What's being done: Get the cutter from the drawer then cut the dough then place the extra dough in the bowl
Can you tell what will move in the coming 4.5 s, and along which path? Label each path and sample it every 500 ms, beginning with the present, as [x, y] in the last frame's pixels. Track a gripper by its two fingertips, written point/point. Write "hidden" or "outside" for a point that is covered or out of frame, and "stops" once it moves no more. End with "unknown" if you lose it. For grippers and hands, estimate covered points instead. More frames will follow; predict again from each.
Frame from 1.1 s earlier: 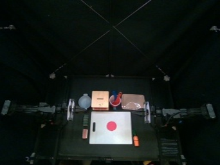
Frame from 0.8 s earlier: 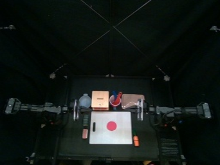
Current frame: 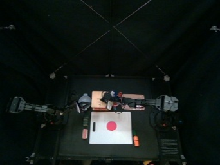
wooden drawer with red front: [101, 104] [101, 104] [101, 104] [101, 104] [101, 104] [101, 104] [101, 104] [101, 104] [100, 106] [100, 108]
left gripper: [89, 105]/[89, 106] [91, 105]/[91, 106] [95, 109]/[95, 111] [100, 112]/[100, 113] [101, 111]/[101, 112] [101, 109]/[101, 111] [101, 109]/[101, 110] [101, 110]/[101, 111] [101, 112]/[102, 113] [101, 115]/[102, 116]

